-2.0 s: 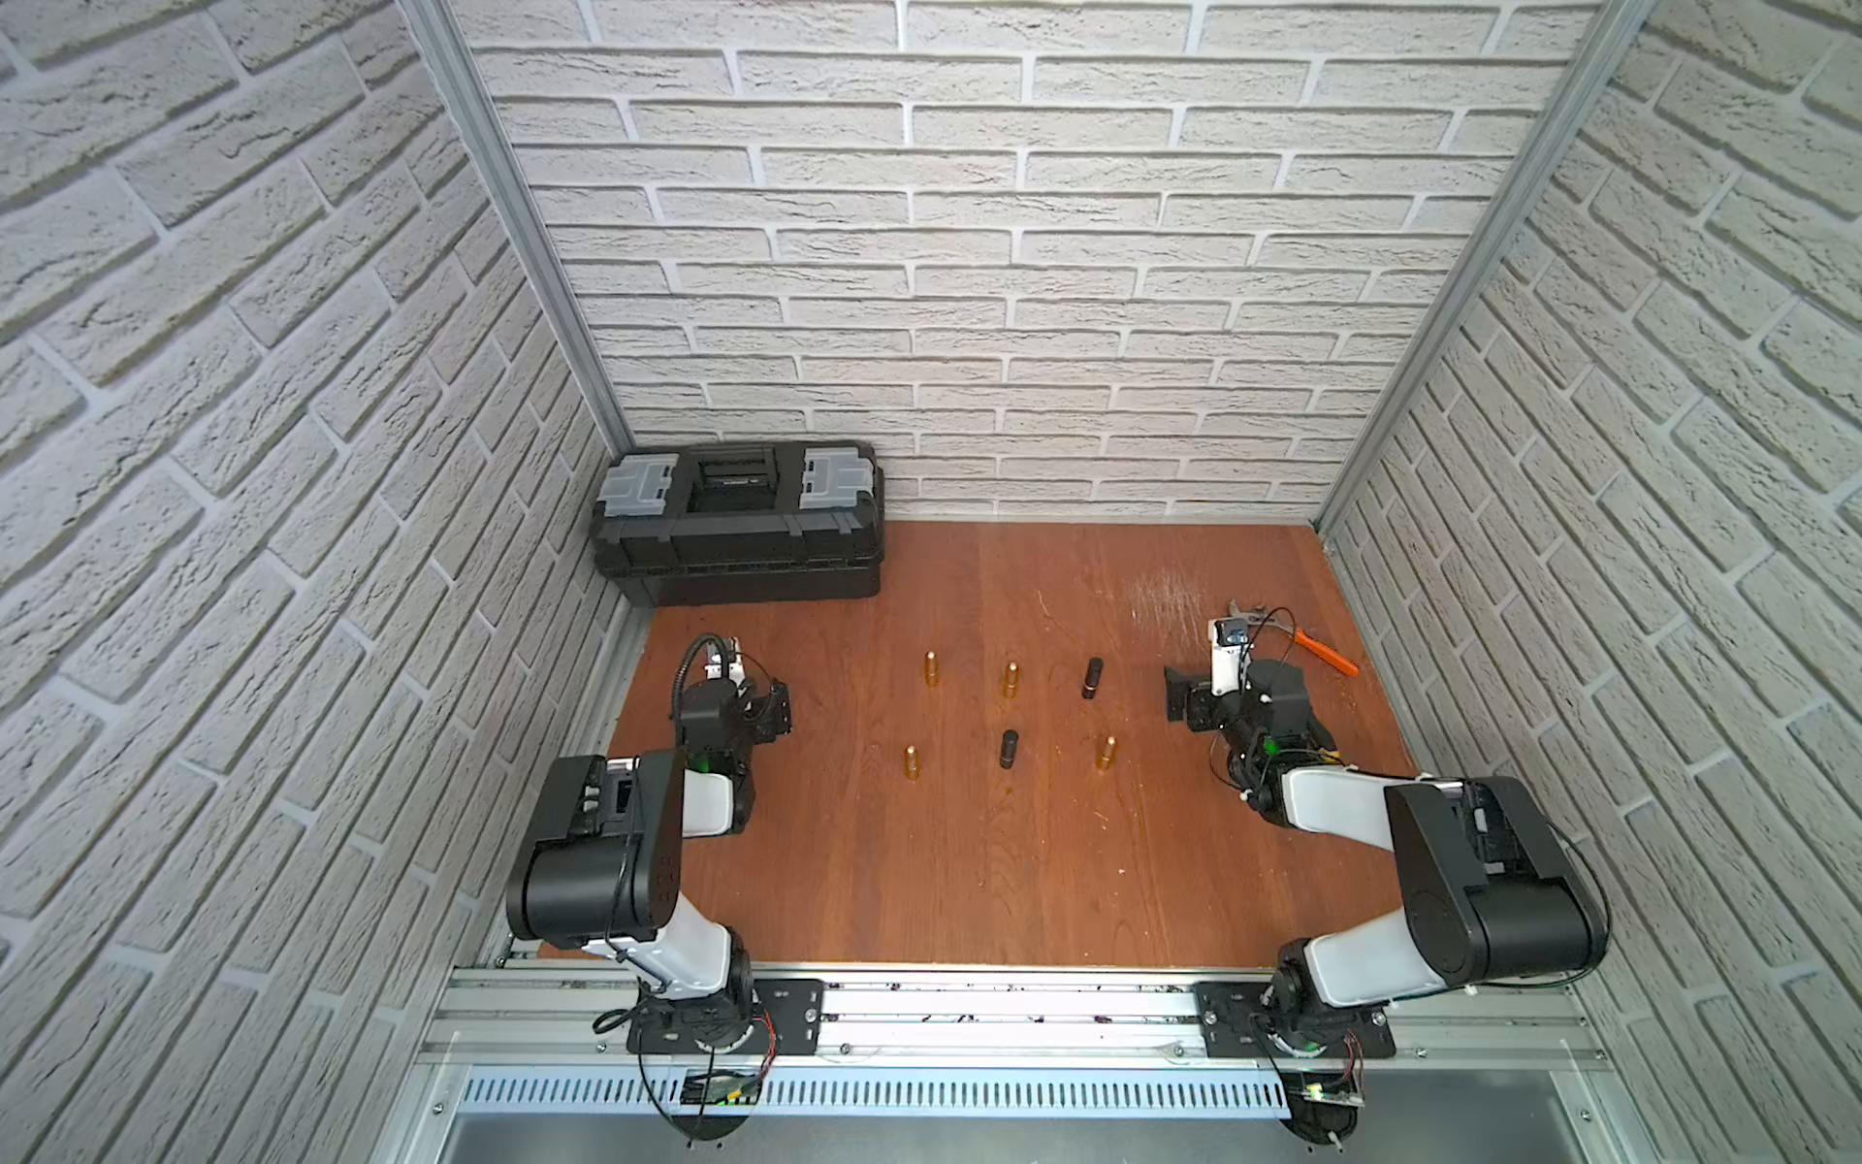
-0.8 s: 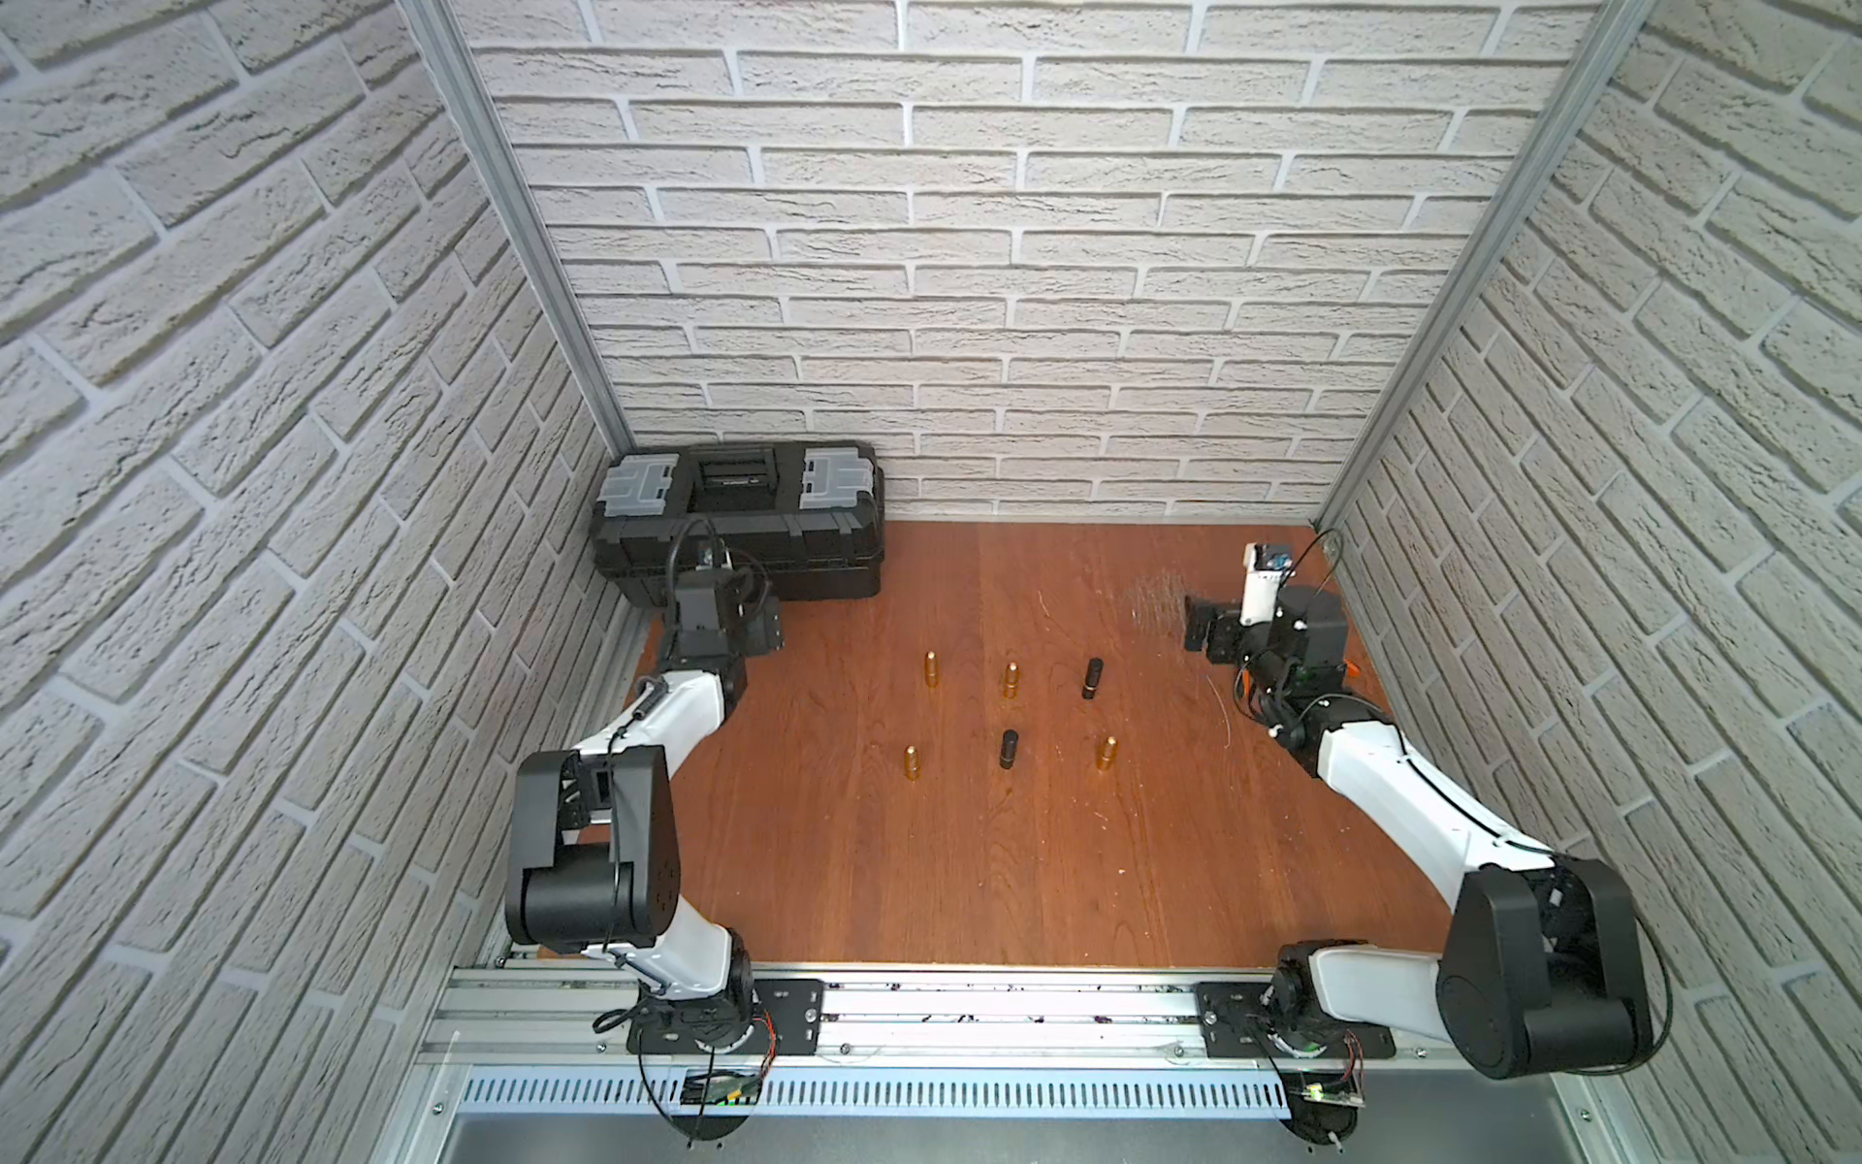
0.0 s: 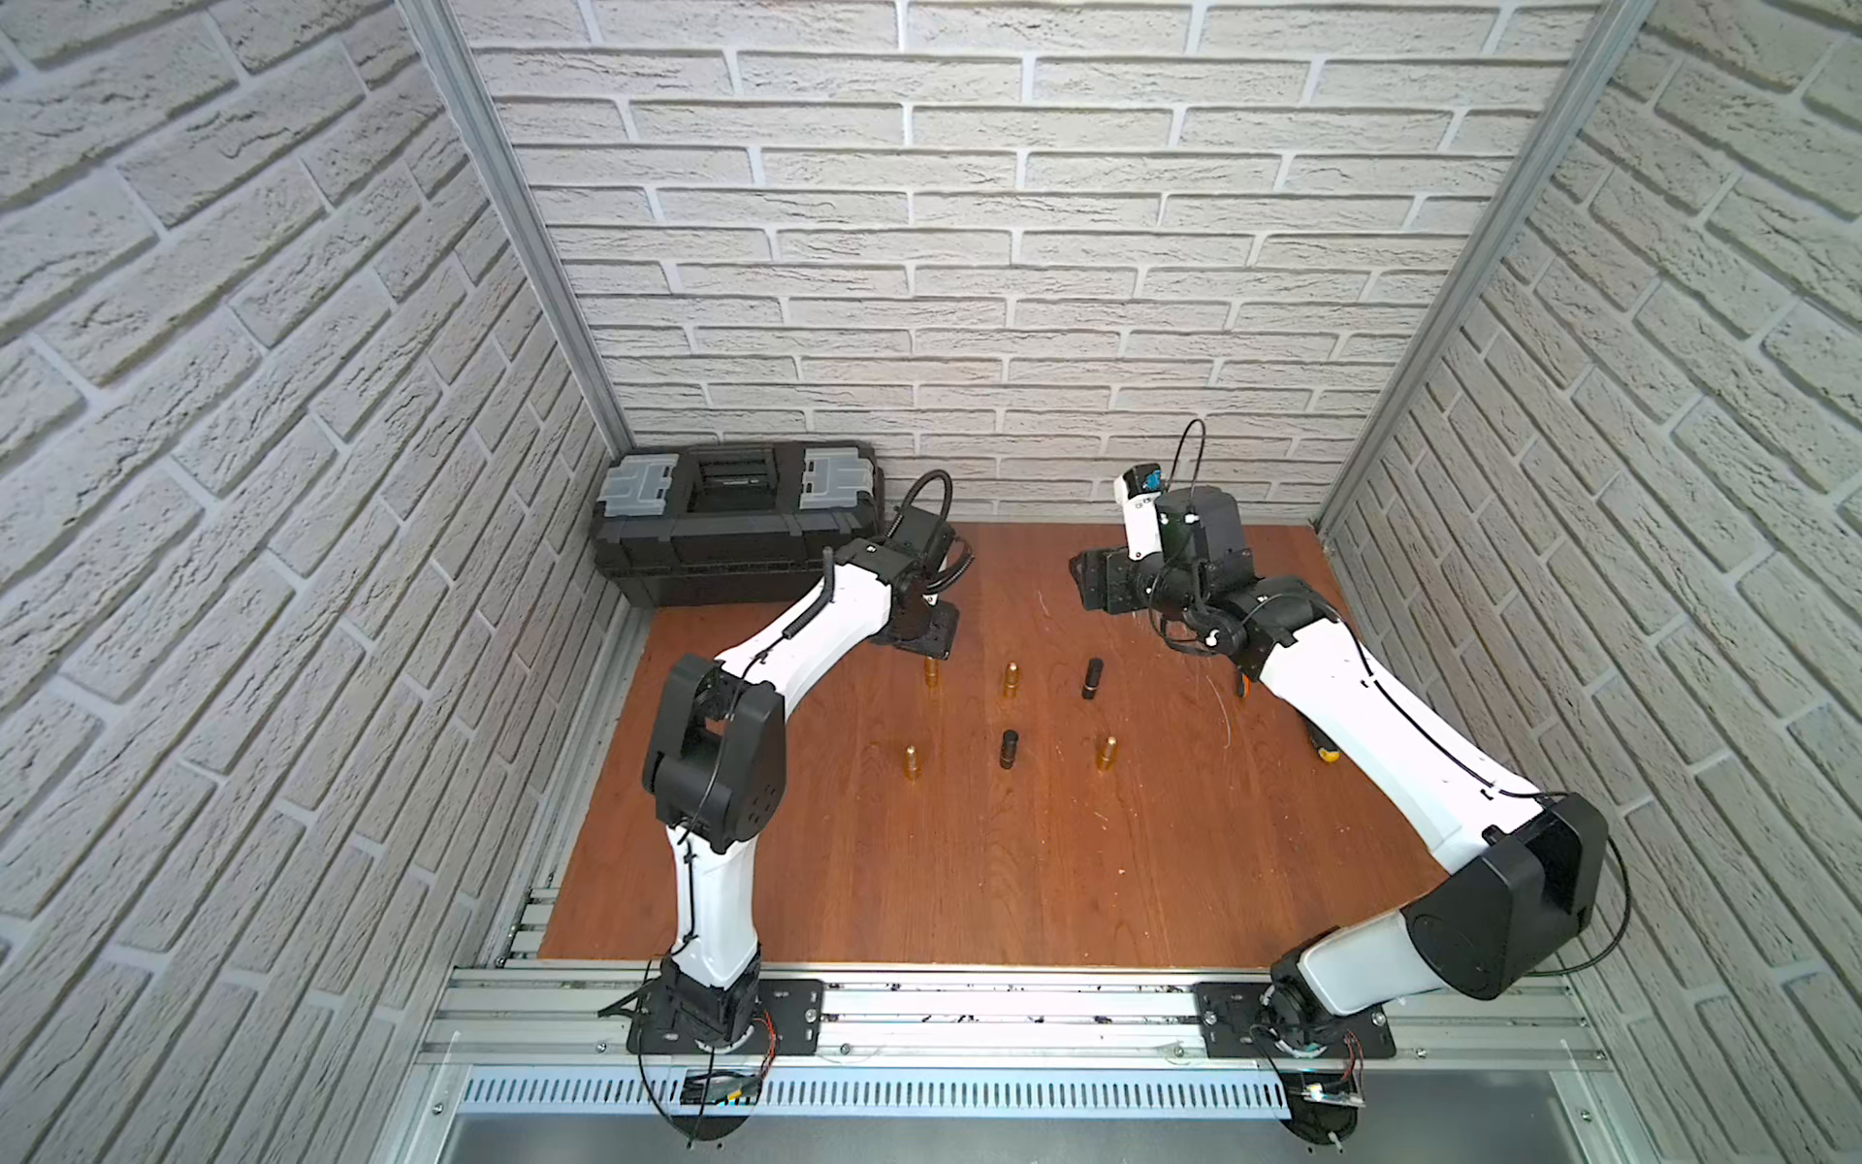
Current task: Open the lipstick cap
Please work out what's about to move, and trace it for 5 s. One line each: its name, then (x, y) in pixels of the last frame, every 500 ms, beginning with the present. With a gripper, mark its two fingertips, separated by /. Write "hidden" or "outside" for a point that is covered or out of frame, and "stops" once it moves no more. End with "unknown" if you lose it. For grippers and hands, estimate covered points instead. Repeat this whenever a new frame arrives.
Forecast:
gold lipstick cap: (931, 663) (931, 663) (931, 663) (931, 663) (911, 599) (946, 607) (949, 613) (943, 612) (937, 610) (931, 608) (951, 610)
gold lipstick base: (931, 678) (931, 678) (931, 678) (931, 678) (905, 594) (931, 601) (932, 607) (922, 603) (910, 597) (899, 591) hidden
robot's left gripper: (906, 635)/(945, 646) (919, 660)/(946, 667) (927, 660)/(942, 664) (928, 664)/(938, 667) (905, 596)/(916, 594) (928, 601)/(936, 597) (933, 608)/(941, 603) (928, 608)/(936, 602) (926, 604)/(933, 599) (907, 593)/(914, 588) (864, 624)/(875, 621)
robot's right gripper: (1075, 562)/(1133, 553) (1072, 581)/(1125, 569) (1066, 589)/(1119, 574) (1064, 592)/(1116, 575) (1010, 634)/(1050, 602) (958, 648)/(986, 609) (942, 637)/(963, 607) (943, 621)/(946, 616) (941, 625)/(949, 612) (943, 626)/(950, 616) (967, 638)/(974, 629)

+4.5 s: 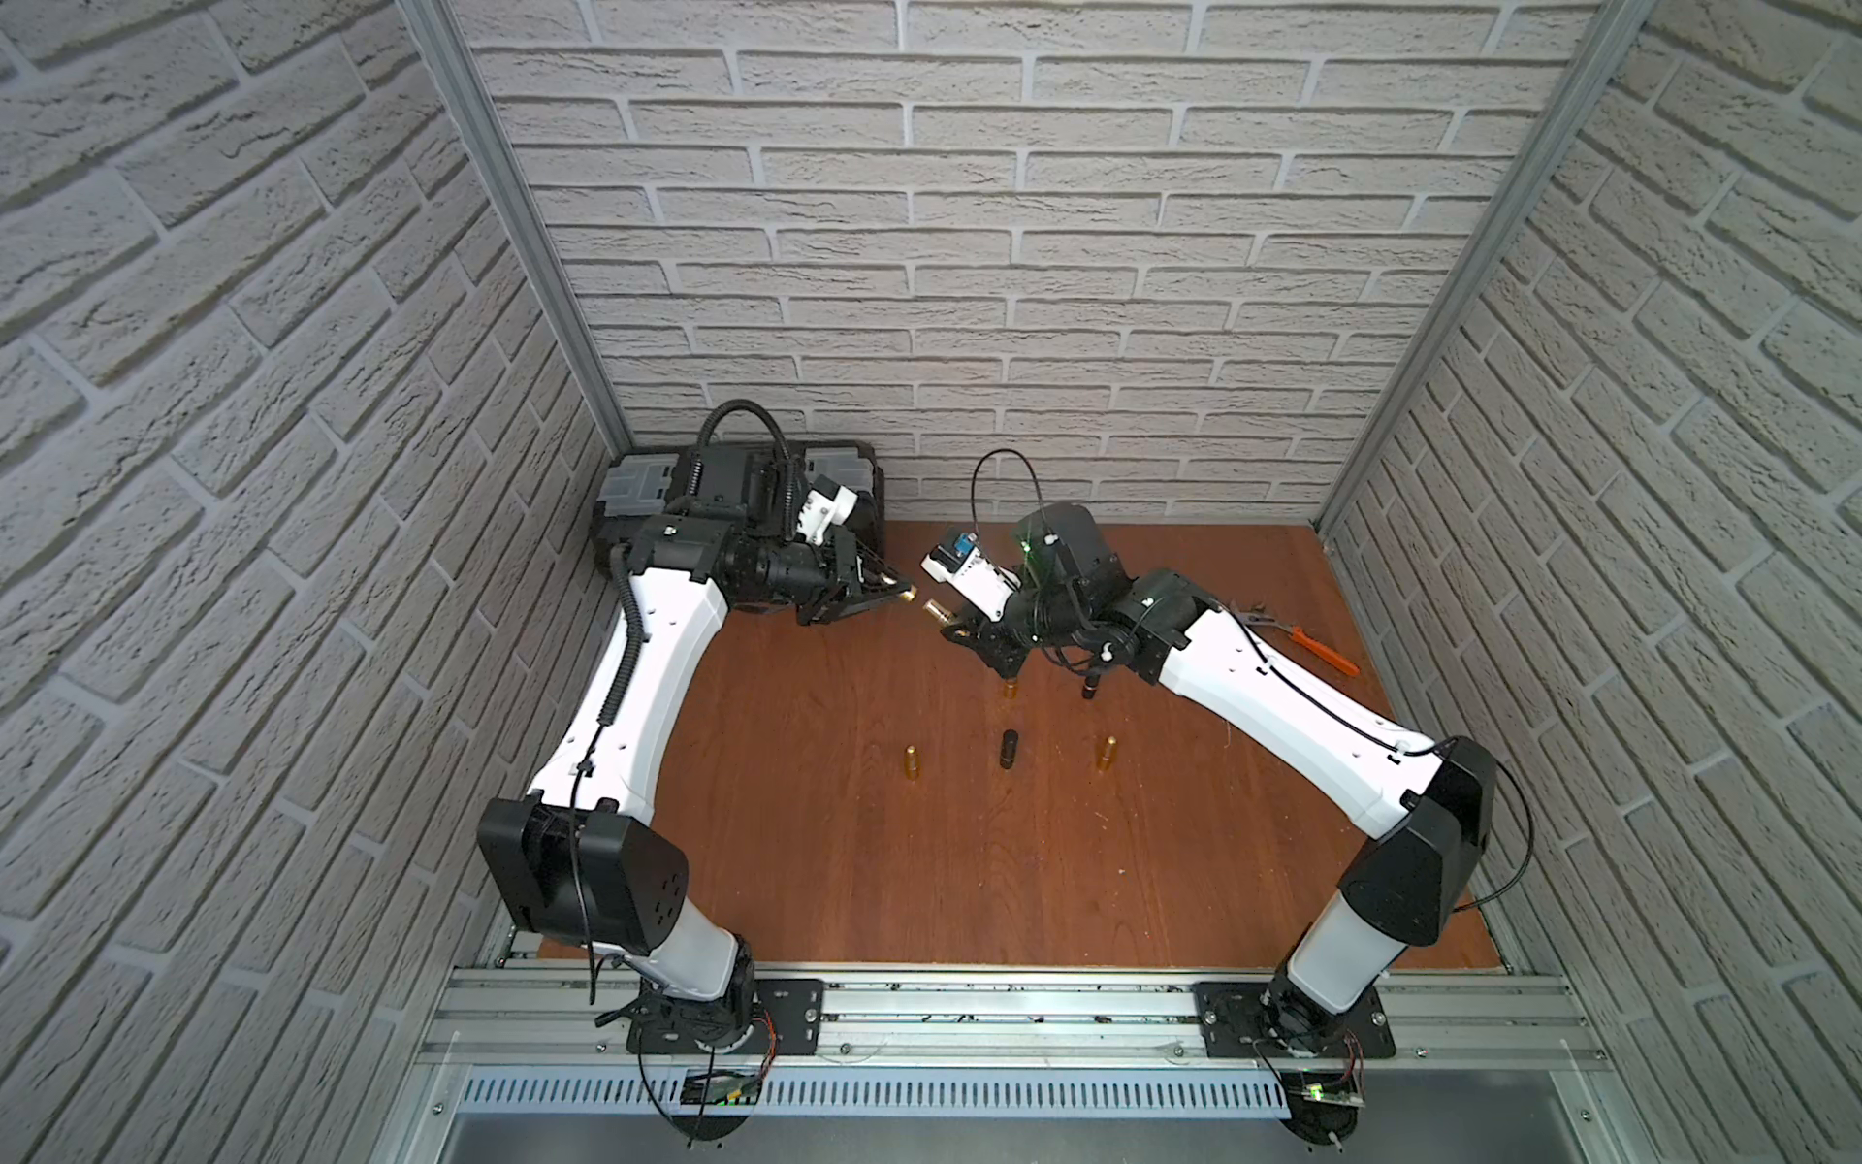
gold lipstick base: (902, 591) hidden hidden hidden (861, 681) stops
robot's left gripper: (900, 589)/(907, 584) (864, 634)/(875, 631) (858, 671)/(869, 671) (858, 683)/(869, 683) (845, 686)/(876, 686) (880, 613)/(911, 599) (929, 628)/(952, 615) (943, 637)/(954, 631) (937, 636)/(944, 632) (908, 624)/(915, 620) (919, 637)/(929, 638)
robot's right gripper: (949, 630)/(955, 620) (966, 638)/(973, 628) (972, 627)/(979, 617) (973, 632)/(981, 622) (971, 639)/(979, 629) (965, 654)/(973, 645) (948, 656)/(955, 647) (945, 647)/(952, 638) (942, 647)/(949, 638) (946, 649)/(964, 625) (984, 628)/(1008, 600)

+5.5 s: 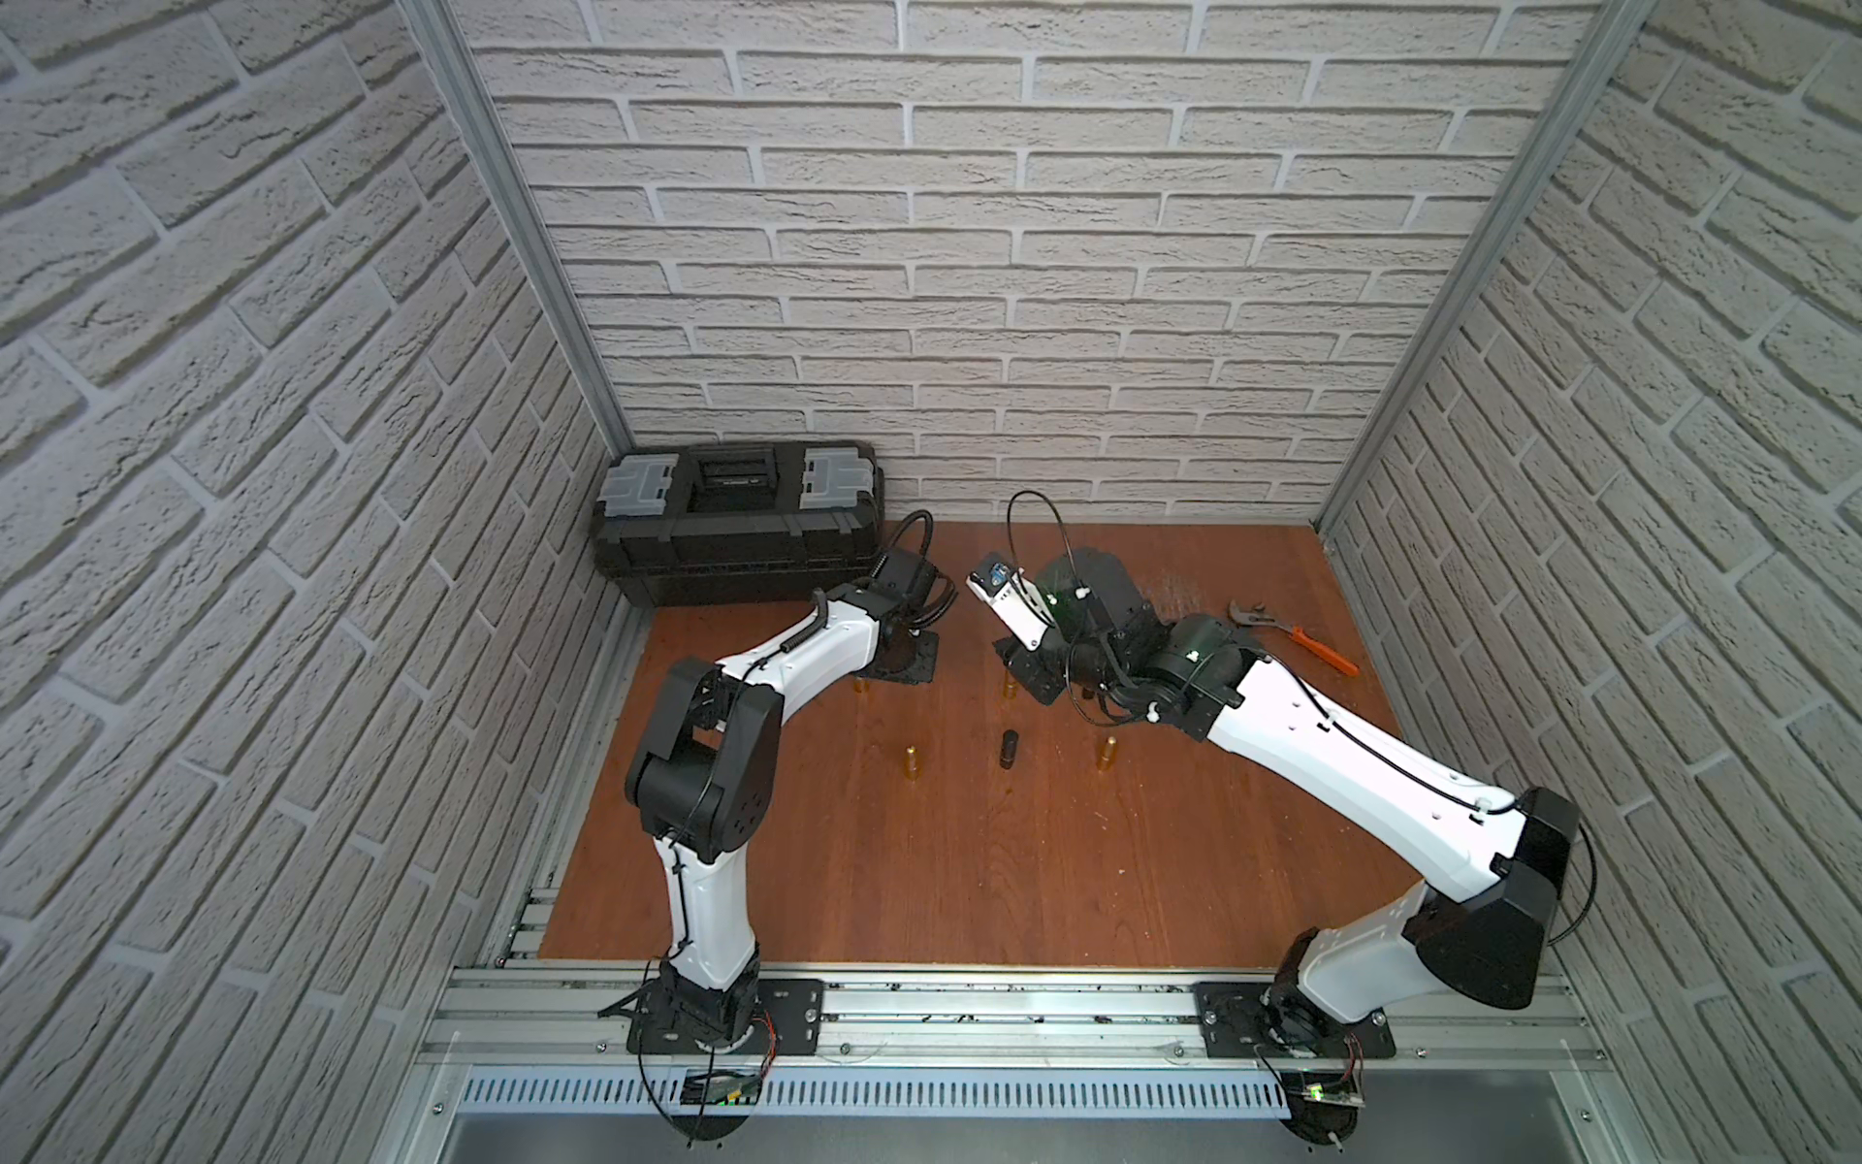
gold lipstick cap: (1010, 675) (1010, 675) (1010, 675) (1010, 675) (1010, 675) (1010, 675) (1010, 676) (1006, 676) (957, 603) (947, 613) (934, 620)
gold lipstick base: (1010, 690) (1010, 690) (1010, 690) (1010, 690) (1010, 690) (1010, 690) (1010, 690) (1005, 683) (942, 594) (927, 604) (916, 611)
robot's left gripper: (906, 667)/(916, 669) (911, 676)/(921, 678) (902, 679)/(931, 687) (921, 606)/(958, 613) (996, 652)/(1030, 666) (1000, 662)/(1027, 674) (1007, 669)/(1022, 675) (1002, 663)/(1012, 666) (941, 593)/(950, 590) (921, 600)/(928, 595) (924, 613)/(930, 608)
robot's right gripper: (998, 643)/(1021, 617) (1000, 644)/(1023, 618) (1001, 643)/(1024, 618) (1020, 639)/(1044, 613) (1076, 624)/(1105, 597) (1080, 637)/(1108, 610) (1079, 643)/(1106, 617) (1072, 647)/(1098, 621) (1011, 647)/(1033, 620) (953, 644)/(969, 615) (936, 643)/(949, 616)

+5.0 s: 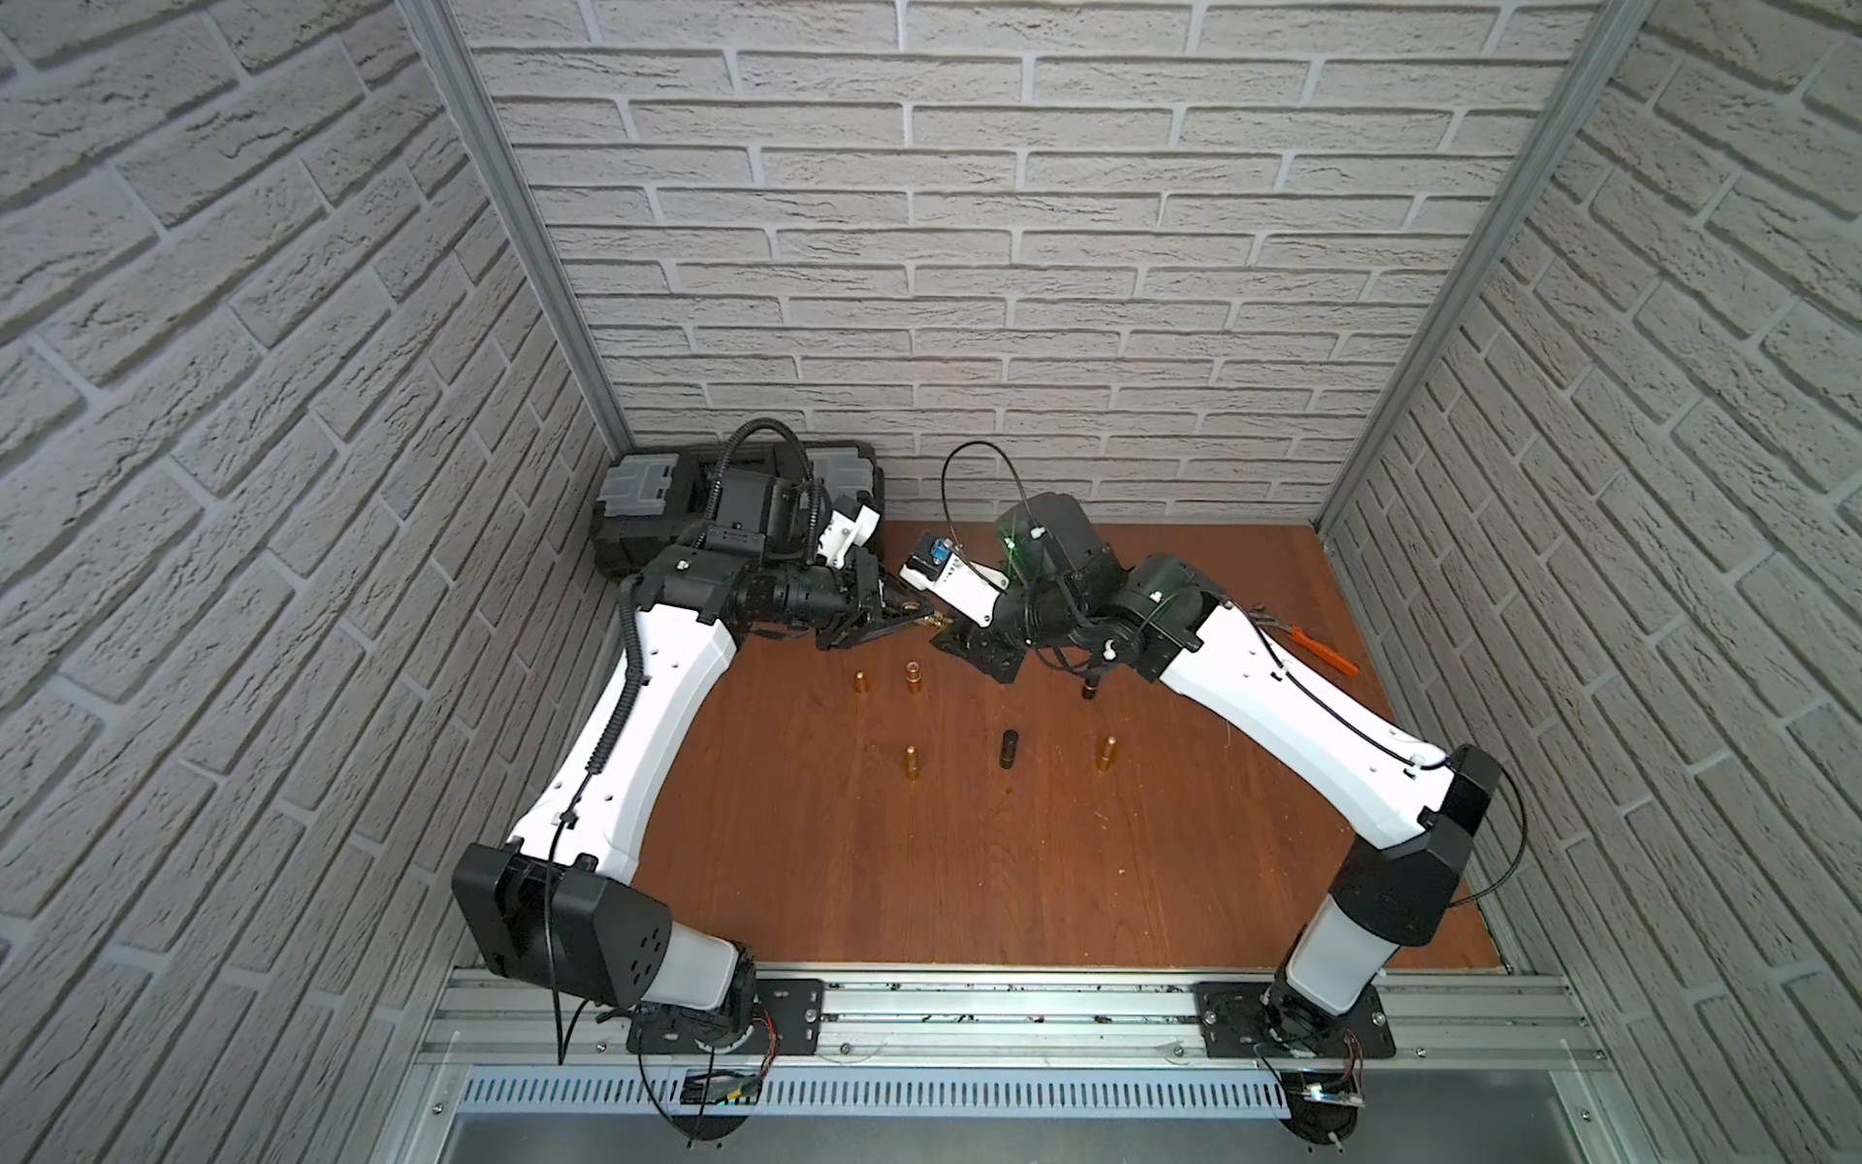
gold lipstick cap: (934, 620) (930, 618) (954, 608) (1018, 596) (1050, 626) (1041, 629) (1039, 629) (1039, 629) (1015, 634) (963, 623) (952, 623)
gold lipstick base: (916, 611) (904, 605) (893, 599) hidden hidden hidden hidden hidden (975, 681) stops
robot's left gripper: (924, 613)/(930, 608) (915, 609)/(922, 603) (870, 580)/(876, 574) (951, 623)/(962, 622) (982, 655)/(992, 657) (975, 672)/(985, 675) (972, 679)/(982, 683) (966, 671)/(990, 678) (926, 568)/(955, 559) (931, 595)/(956, 581) (938, 618)/(955, 608)
robot's right gripper: (936, 643)/(949, 616) (934, 635)/(940, 623) (965, 638)/(972, 627) (1027, 614)/(1036, 601) (1056, 649)/(1065, 638) (1046, 652)/(1056, 641) (1046, 653)/(1055, 641) (1044, 651)/(1053, 640) (1020, 655)/(1028, 644) (966, 646)/(974, 636) (946, 639)/(954, 628)

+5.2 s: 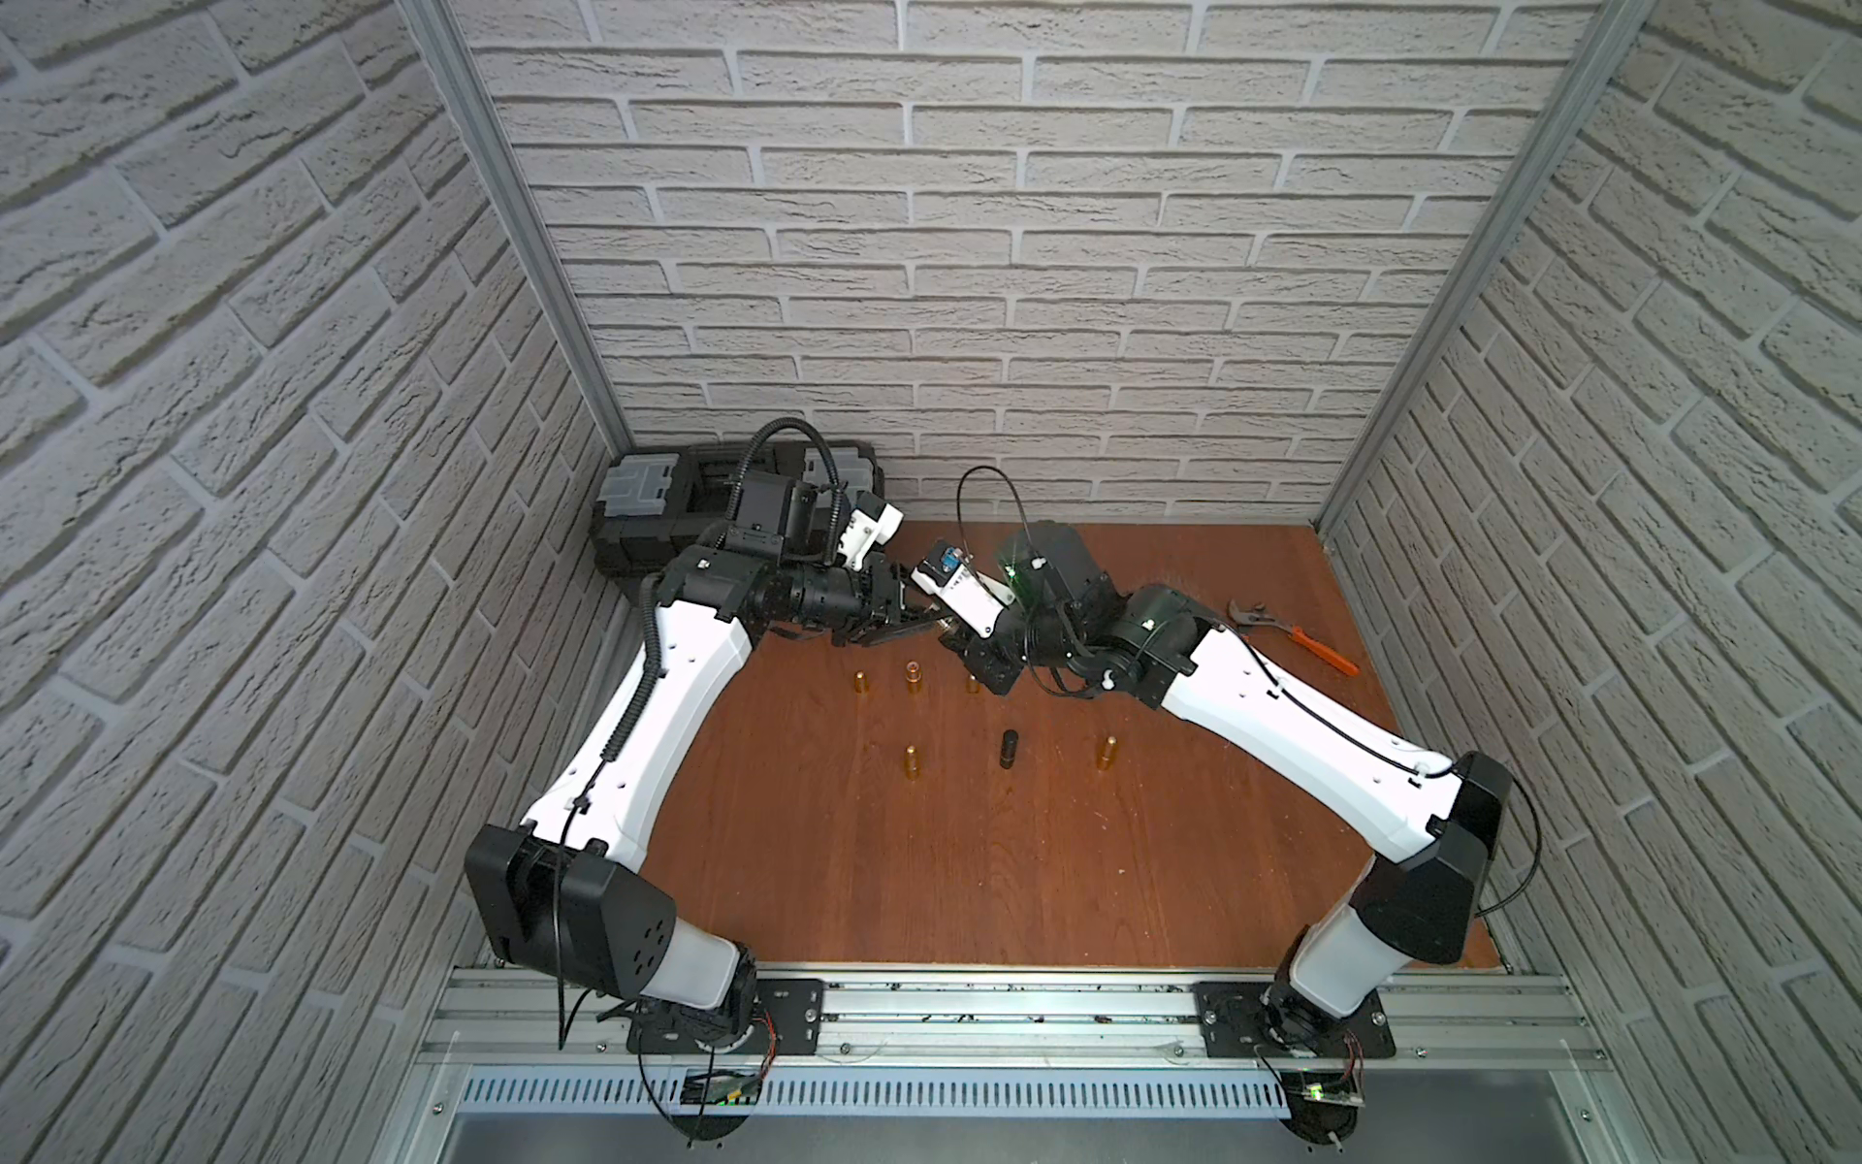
gold lipstick cap: (949, 623) (949, 623) (951, 624) (968, 635) (989, 649) hidden hidden hidden (1015, 678) stops
robot's left gripper: (938, 619)/(953, 611) (939, 620)/(946, 616) (939, 620)/(945, 617) (945, 608)/(952, 606) (1011, 653)/(1019, 657) (1018, 658)/(1026, 663) (1015, 673)/(1023, 678) (1008, 673)/(1026, 683) (1019, 639)/(1047, 653) (1073, 618)/(1102, 633) (1091, 649)/(1118, 667)
robot's right gripper: (945, 639)/(952, 628) (944, 638)/(952, 627) (944, 639)/(953, 627) (976, 629)/(996, 604) (1080, 608)/(1111, 582) (1094, 619)/(1125, 594) (1087, 621)/(1116, 597) (1080, 623)/(1108, 600) (1080, 624)/(1108, 601) (1113, 620)/(1144, 596) (1142, 623)/(1175, 599)

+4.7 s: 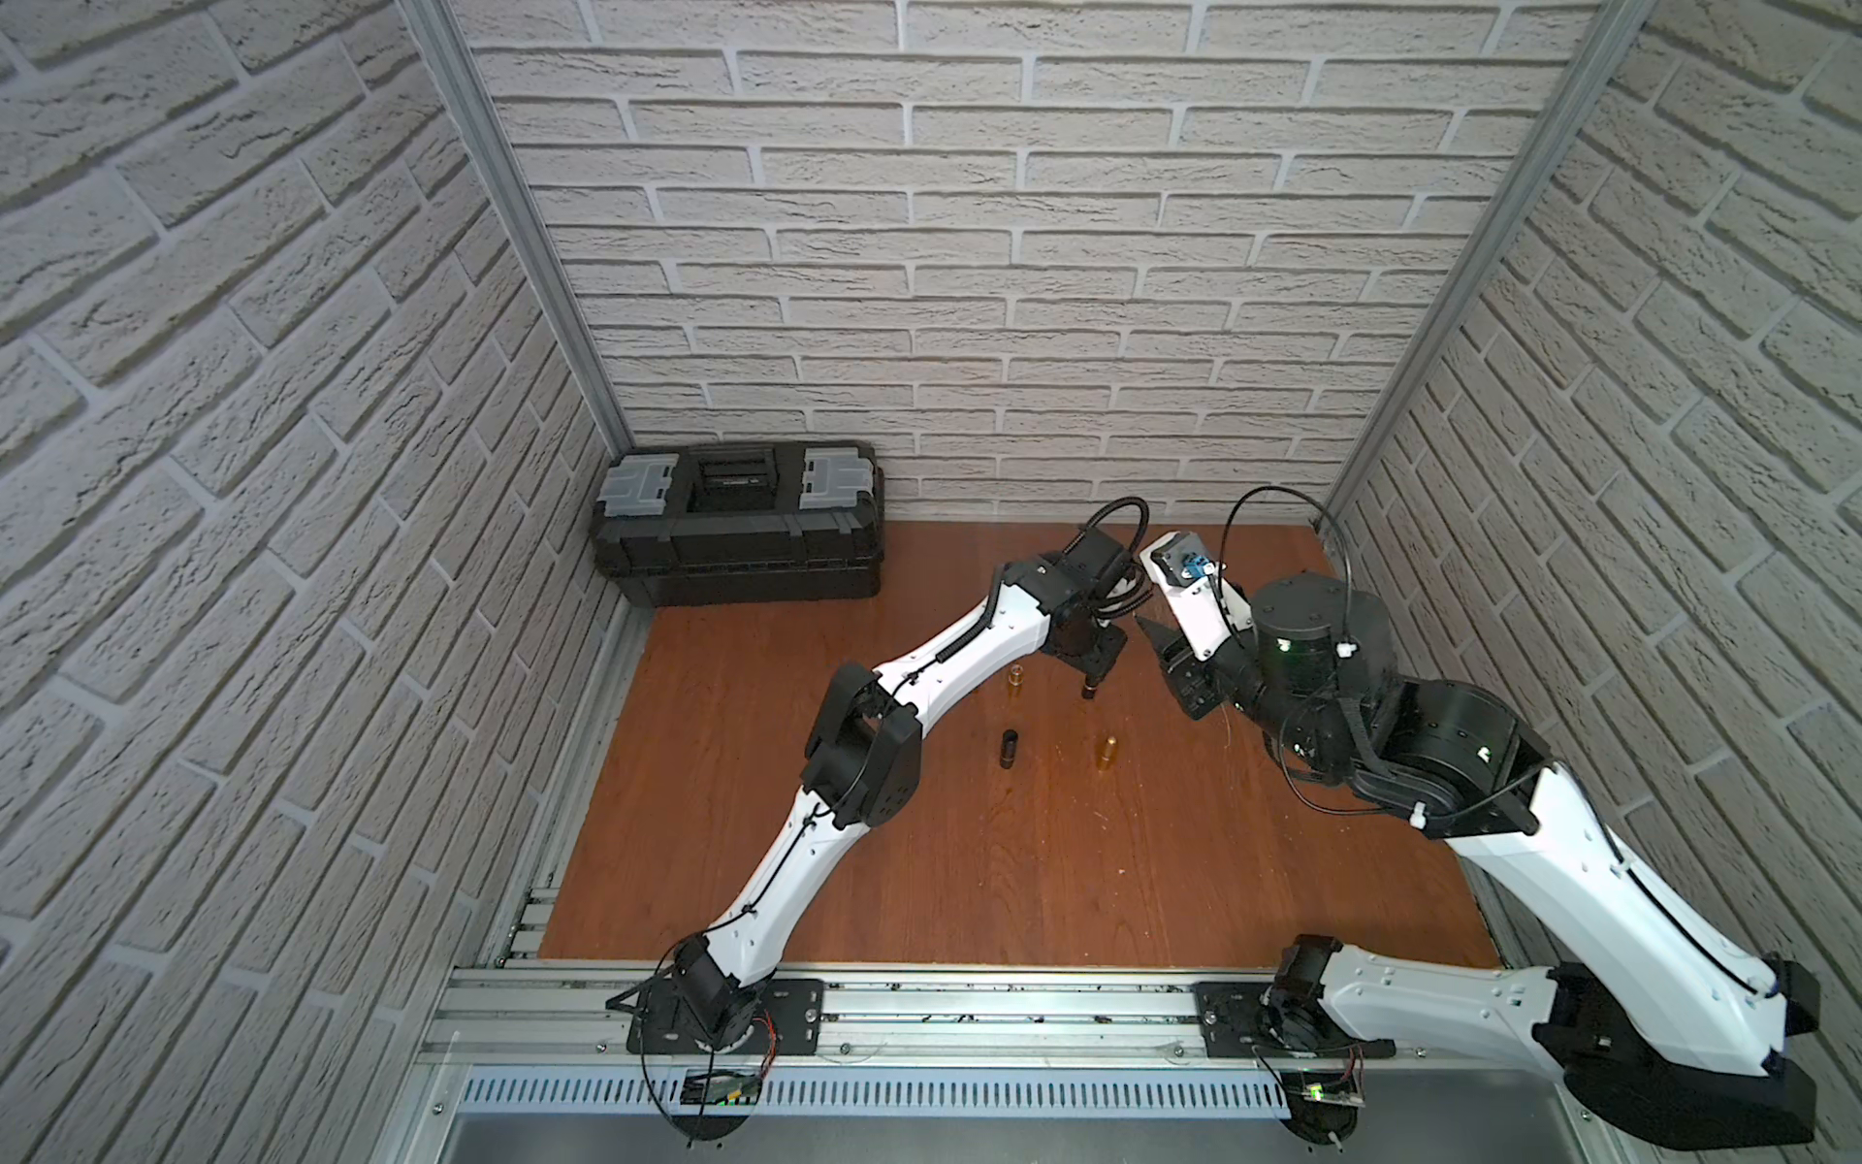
black lipstick: (1091, 678) (1091, 678) (1091, 678) (1091, 678) (1091, 678) (1079, 641) (1055, 605) (1019, 605) (983, 605) (973, 605) (967, 605)
robot's left gripper: (1086, 648)/(1114, 665) (1088, 659)/(1115, 676) (1087, 665)/(1113, 682) (1094, 666)/(1112, 678) (1097, 666)/(1107, 673) (1083, 640)/(1093, 645) (1050, 581)/(1061, 583) (980, 586)/(990, 583) (967, 585)/(976, 582) (967, 599)/(976, 596) (967, 601)/(975, 598)
robot's right gripper: (1141, 618)/(1174, 594) (1140, 628)/(1173, 603) (1135, 633)/(1168, 609) (1126, 637)/(1157, 613) (1119, 646)/(1149, 622) (1099, 646)/(1127, 622) (1070, 631)/(1097, 606) (1043, 638)/(1067, 613) (1013, 637)/(1035, 612) (977, 644)/(997, 619) (974, 631)/(985, 617)

